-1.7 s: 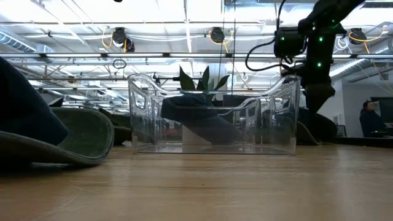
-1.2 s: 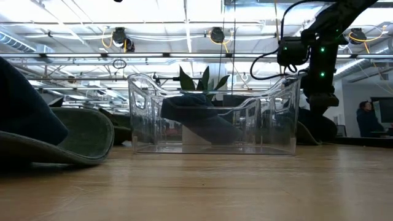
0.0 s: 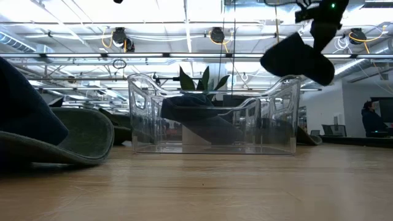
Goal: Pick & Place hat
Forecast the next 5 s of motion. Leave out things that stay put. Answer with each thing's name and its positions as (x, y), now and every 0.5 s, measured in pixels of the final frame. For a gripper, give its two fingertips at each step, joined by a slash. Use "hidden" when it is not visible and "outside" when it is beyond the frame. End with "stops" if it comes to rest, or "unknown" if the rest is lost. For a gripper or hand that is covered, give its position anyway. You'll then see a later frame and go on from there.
navy baseball cap: (298, 60) (272, 36) (246, 13) hidden hidden (186, 2) hidden hidden hidden hidden hidden
robot's right gripper: (314, 54)/(314, 54) (283, 28)/(283, 28) outside outside outside outside outside outside outside outside outside

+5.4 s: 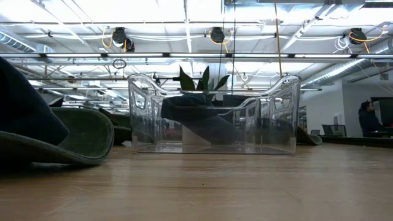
navy baseball cap: hidden hidden hidden hidden hidden hidden hidden (185, 4) (195, 4) (187, 15) (192, 43)
robot's left gripper: outside outside outside outside outside outside outside outside outside outside (191, 7)/(191, 6)

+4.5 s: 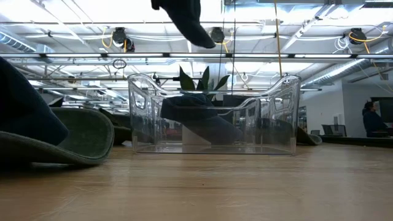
navy baseball cap: (187, 15) (192, 43) (198, 67) (201, 79) (205, 91) (207, 99) stops
robot's left gripper: outside (191, 7)/(191, 6) (202, 26)/(203, 25) (206, 40)/(207, 39) (215, 63)/(215, 61) (206, 90)/(207, 89) (206, 89)/(212, 81) (190, 86)/(202, 73) (172, 70)/(181, 60) (184, 52)/(188, 43) (191, 45)/(193, 41)

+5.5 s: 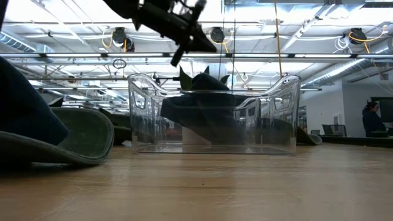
navy baseball cap: (209, 101) (207, 103) (203, 108) (201, 113) stops
navy baseball cap: (200, 118) (199, 119) (198, 124) stops
robot's left gripper: (216, 51)/(217, 51) (206, 91)/(206, 91) (189, 104)/(189, 104) (186, 113)/(186, 113) (187, 84)/(193, 80) (178, 50)/(187, 36) (147, 24)/outside (100, 29)/(105, 4) (51, 34)/(53, 11) (26, 50)/(25, 26) outside

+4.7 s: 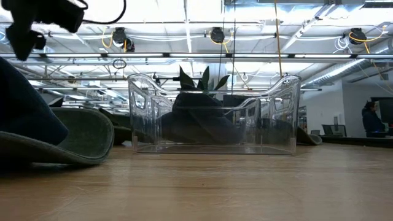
navy baseball cap: (22, 107) (22, 107) (22, 107) (26, 106) (33, 105) (40, 95) (57, 65) (86, 34) hidden hidden hidden
robot's left gripper: (15, 60)/(16, 32) outside outside outside outside outside outside outside outside outside outside

